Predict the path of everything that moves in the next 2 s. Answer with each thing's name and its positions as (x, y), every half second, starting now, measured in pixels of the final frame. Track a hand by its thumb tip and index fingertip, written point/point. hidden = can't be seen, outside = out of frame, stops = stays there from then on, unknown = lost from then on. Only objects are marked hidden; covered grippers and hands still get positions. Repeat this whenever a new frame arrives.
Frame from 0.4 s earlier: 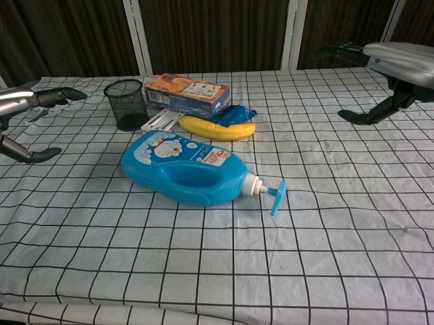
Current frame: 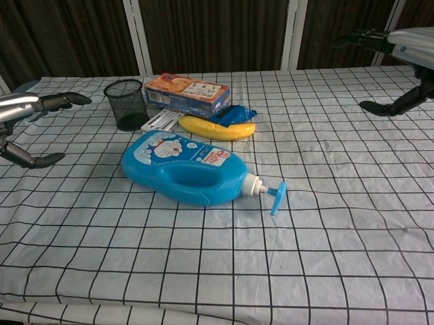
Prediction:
left robot hand: (64, 155)/(92, 101) (108, 170)/(130, 118) (131, 176)/(163, 150) (81, 165)/(111, 123) (51, 158)/(79, 106)

